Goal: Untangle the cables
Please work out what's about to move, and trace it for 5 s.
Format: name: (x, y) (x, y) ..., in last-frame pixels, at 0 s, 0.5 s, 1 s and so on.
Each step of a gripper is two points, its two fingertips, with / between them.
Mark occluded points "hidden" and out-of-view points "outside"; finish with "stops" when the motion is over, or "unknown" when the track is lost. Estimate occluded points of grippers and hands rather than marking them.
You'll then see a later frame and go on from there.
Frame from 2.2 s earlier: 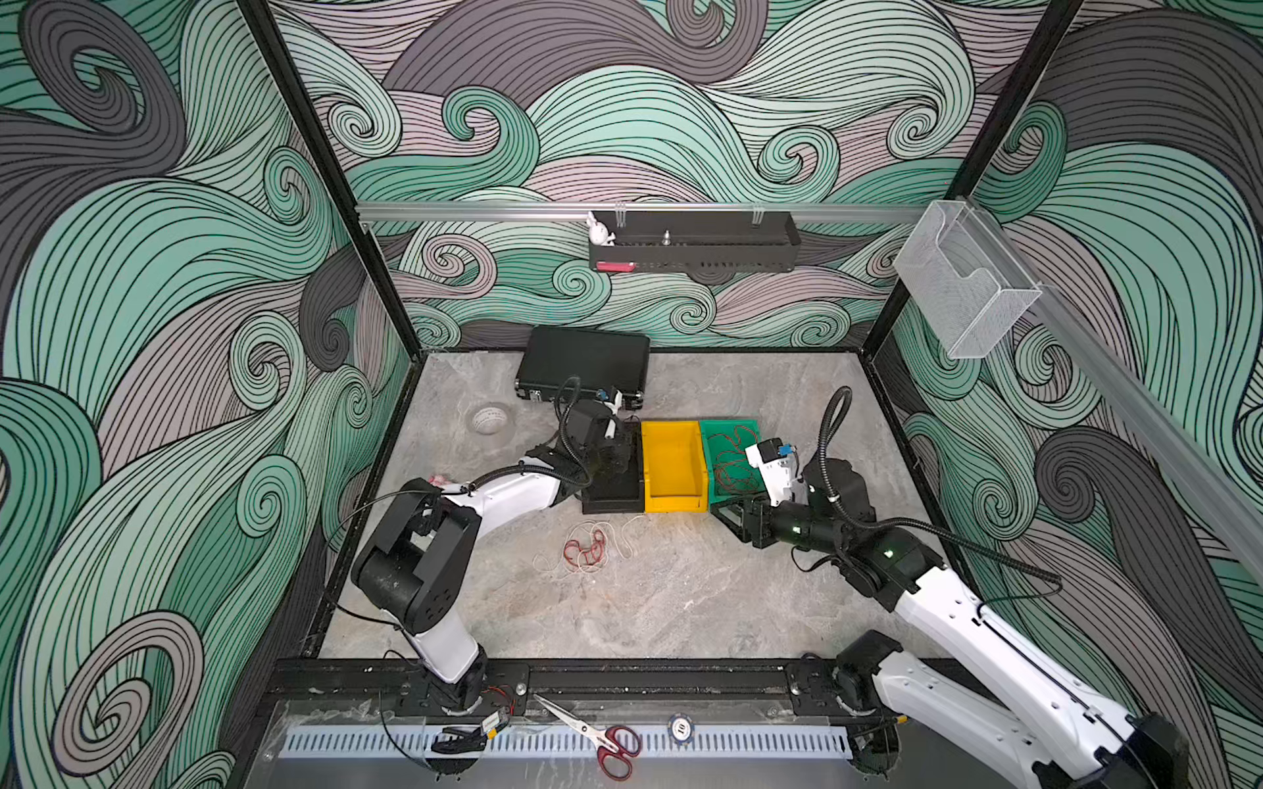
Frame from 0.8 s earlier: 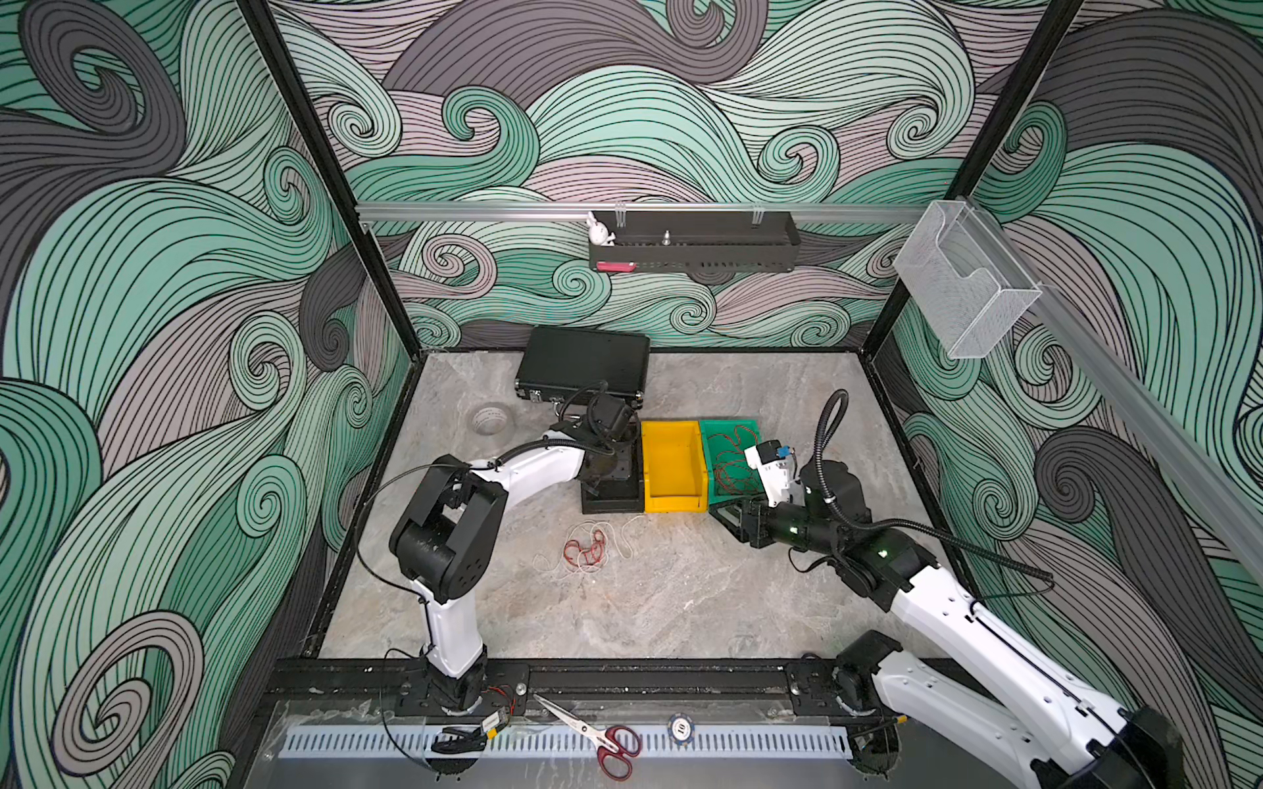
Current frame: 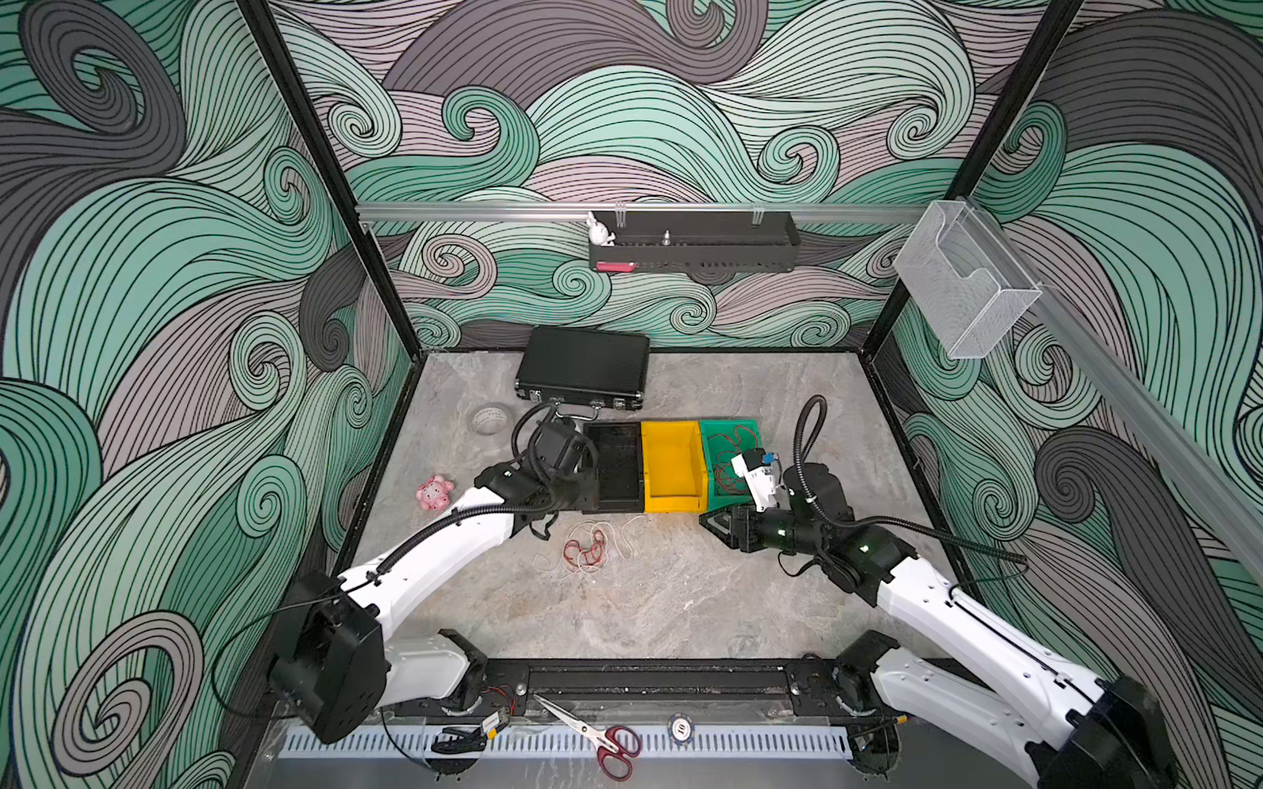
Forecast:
white cable: (598, 554) (598, 554) (598, 554) (598, 554) (598, 554) (598, 554) (598, 553) (600, 545) (606, 537) (620, 538) (633, 540)
red cable: (584, 550) (584, 550) (587, 549) (590, 547) (590, 546) (590, 546) (591, 546) (595, 541) (599, 535) (610, 538) (620, 541)
robot's left gripper: (571, 487)/(598, 486) (563, 541)/(589, 537) (568, 552)/(591, 548) (569, 553)/(591, 549) (570, 549)/(593, 544) (572, 548)/(596, 543) (584, 546)/(606, 543) (588, 547)/(600, 546) (588, 545)/(590, 545) (581, 543)/(582, 543) (570, 546)/(593, 542)
robot's right gripper: (700, 519)/(713, 517) (653, 540)/(666, 537) (613, 531)/(622, 528) (607, 538)/(616, 536) (612, 524)/(613, 524) (624, 521)/(629, 519) (618, 538)/(628, 535) (609, 535)/(614, 534) (620, 527)/(620, 527) (653, 524)/(653, 524) (666, 532)/(667, 532)

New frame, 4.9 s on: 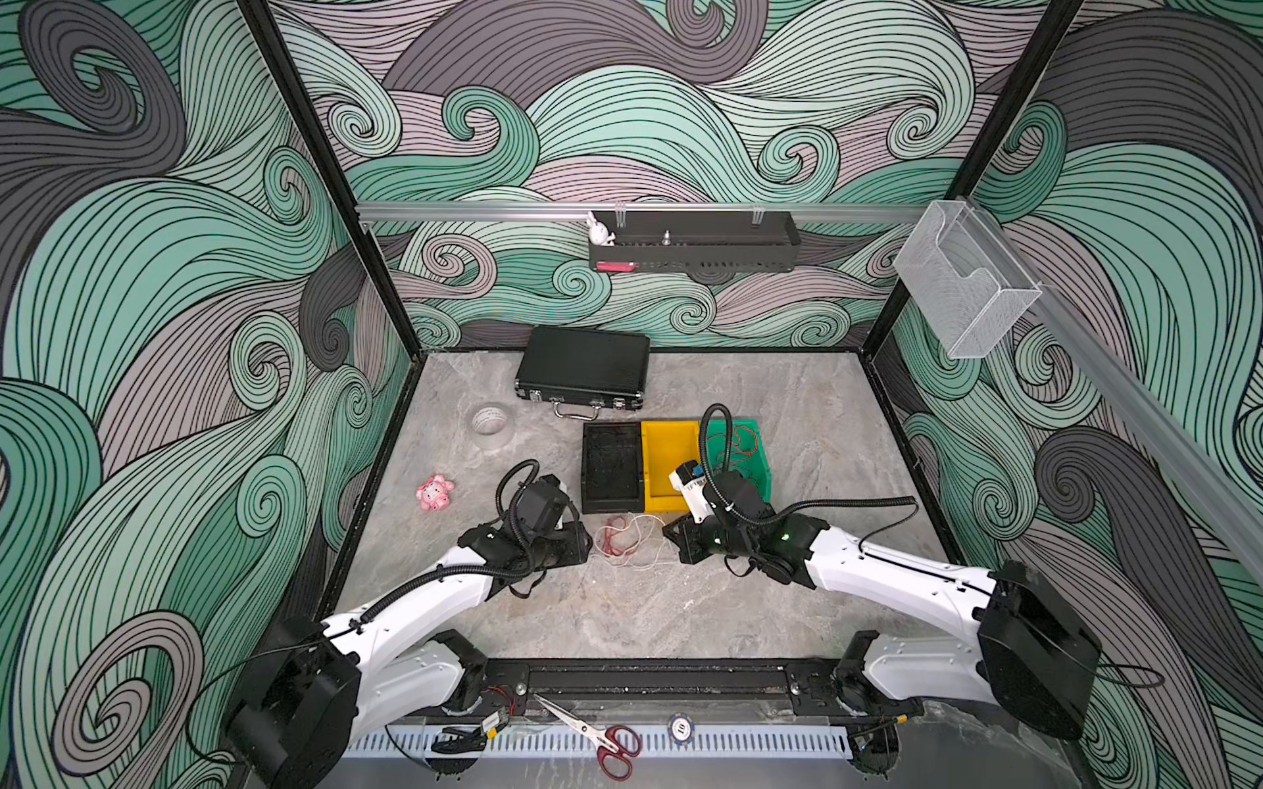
white cable: (631, 538) (639, 548) (635, 558) (634, 558) (634, 555) (637, 553) (651, 544) (665, 565) stops
robot's left gripper: (571, 545)/(591, 542) (584, 540)/(606, 536) (615, 536)/(633, 538) (622, 536)/(639, 539) (610, 552)/(629, 554) (604, 564)/(623, 565) (608, 563)/(618, 563) (610, 562)/(618, 562) (604, 563)/(618, 563) (605, 556)/(625, 558) (608, 579)/(627, 582)
robot's right gripper: (665, 531)/(665, 530) (665, 539)/(666, 539) (648, 548)/(649, 548) (643, 548)/(643, 547) (647, 540)/(648, 539) (654, 538)/(655, 537) (676, 525)/(677, 524) (729, 492)/(730, 491) (715, 512)/(724, 509) (706, 529)/(726, 528) (706, 538)/(718, 539)

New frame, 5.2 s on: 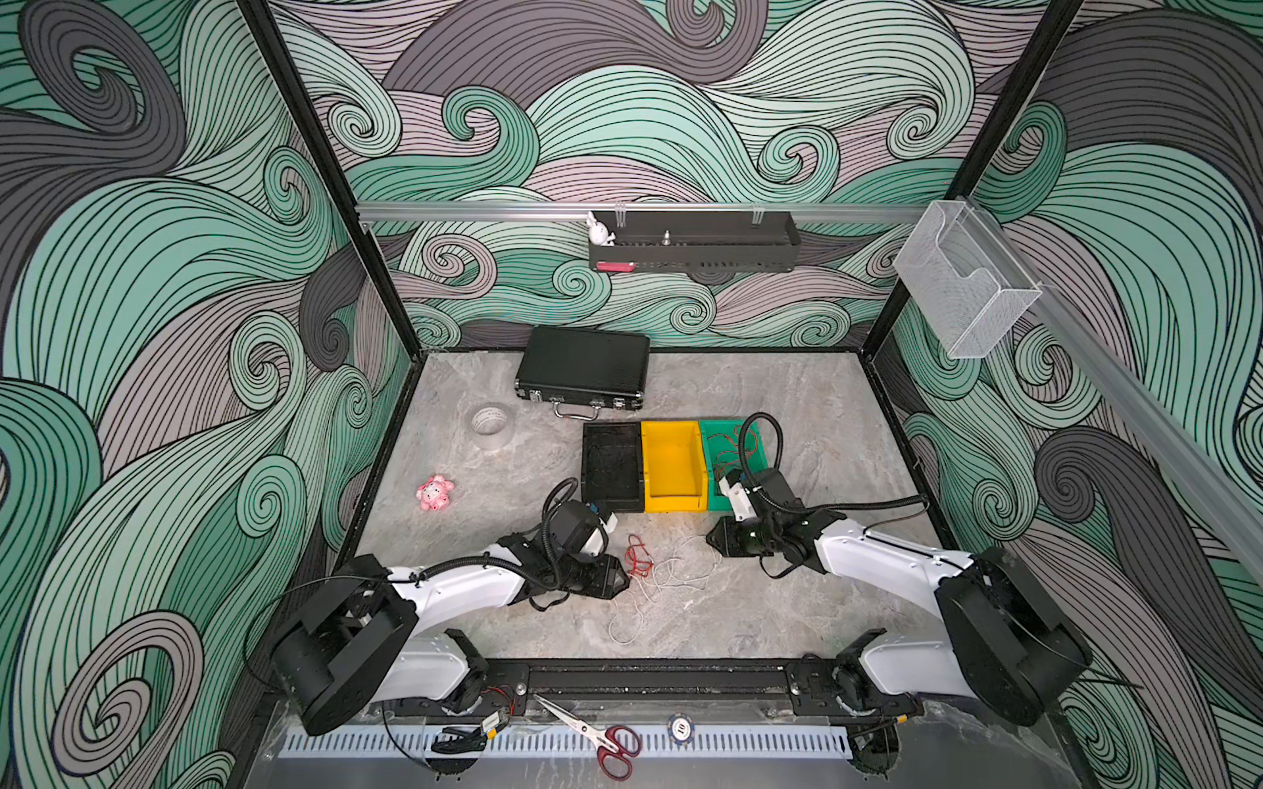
white cable: (669, 574) (667, 562) (676, 547) (668, 532) (667, 516) (690, 504) (701, 514) (709, 519) (712, 513) (705, 493) (686, 470)
robot's left gripper: (611, 581)/(628, 584) (620, 583)/(621, 583) (608, 553)/(608, 553) (572, 518)/(573, 518) (567, 485)/(568, 485) (632, 451)/(633, 451) (666, 441)/(667, 440) (665, 455)/(666, 454) (656, 455)/(678, 450) (637, 436)/(660, 431) (589, 482)/(614, 476)
robot's right gripper: (707, 539)/(714, 539) (719, 519)/(720, 519) (759, 510)/(759, 510) (773, 511)/(773, 511) (758, 519)/(758, 519) (754, 524)/(755, 524) (755, 528)/(756, 528) (755, 531)/(755, 531) (755, 519)/(755, 519) (749, 480)/(750, 480) (711, 443)/(712, 443)

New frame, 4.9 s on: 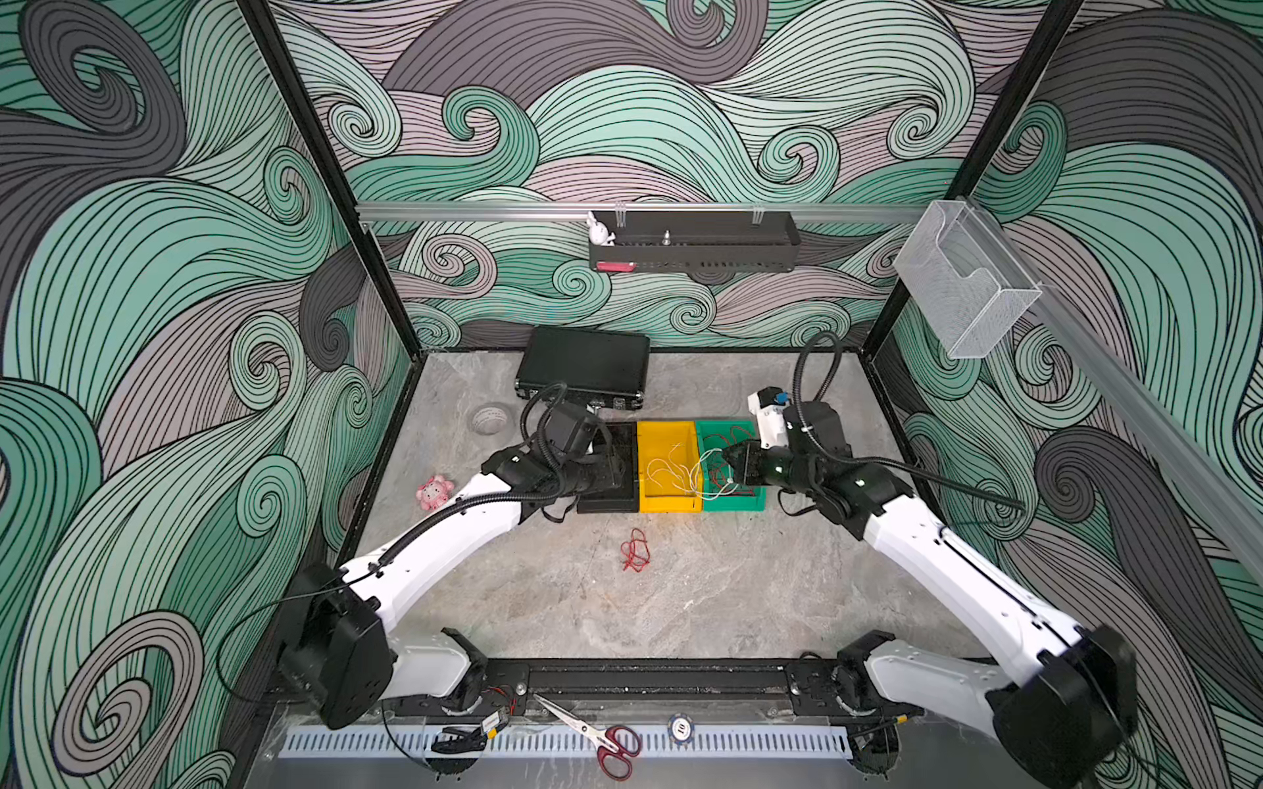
white cable: (693, 475) (673, 464) (667, 470) stops
red cable: (635, 550) (635, 550) (635, 550) (635, 550) (635, 550) (635, 550) (635, 550) (635, 550) (645, 544) (662, 533) (679, 527)
robot's left gripper: (599, 472)/(623, 466) (572, 513)/(597, 507) (564, 526)/(588, 519) (569, 529)/(593, 522) (590, 543)/(611, 538) (610, 551)/(630, 548) (621, 559)/(635, 558) (630, 557)/(631, 557) (642, 546)/(643, 546) (656, 533)/(657, 533) (671, 530)/(672, 530)
robot's right gripper: (724, 452)/(725, 452) (684, 427)/(684, 427) (663, 445)/(664, 445) (663, 449)/(664, 448) (667, 445)/(681, 443) (702, 457)/(717, 455) (712, 498)/(726, 497) (702, 514)/(715, 514) (677, 529)/(691, 529) (683, 514)/(699, 512) (690, 515)/(704, 515)

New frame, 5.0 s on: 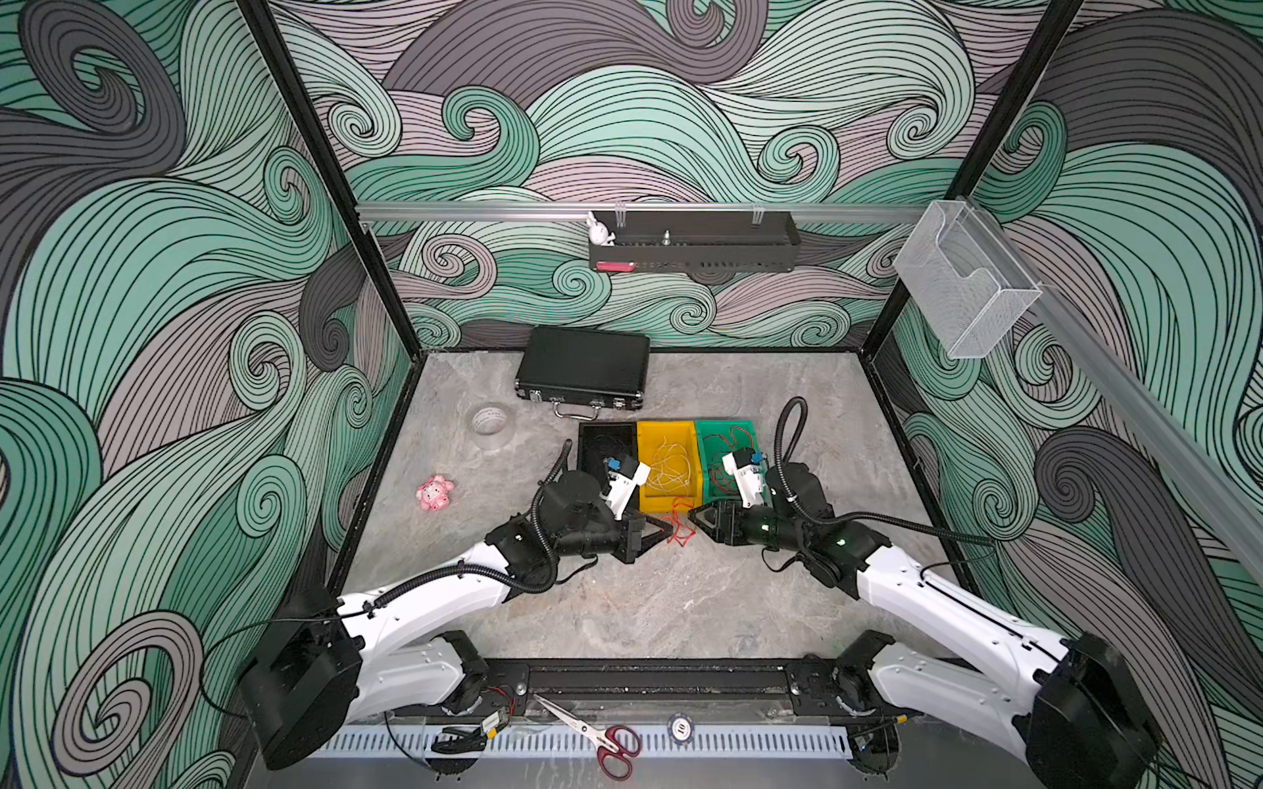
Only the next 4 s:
red cable: (679, 527) (687, 525) (691, 519) (698, 502) (728, 469) stops
robot's left gripper: (671, 530)/(671, 531) (677, 528)/(678, 529) (680, 522)/(681, 522) (691, 508)/(692, 508) (733, 459)/(734, 459) (718, 462)/(741, 464) (680, 438)/(712, 442) (506, 444)/(550, 435) (453, 463)/(494, 454)
robot's right gripper: (689, 515)/(704, 515) (701, 512)/(704, 513) (725, 512)/(728, 513) (729, 517)/(739, 518) (758, 517)/(771, 520) (760, 526)/(774, 529) (765, 513)/(788, 518) (798, 450)/(849, 466) (819, 454)/(870, 470)

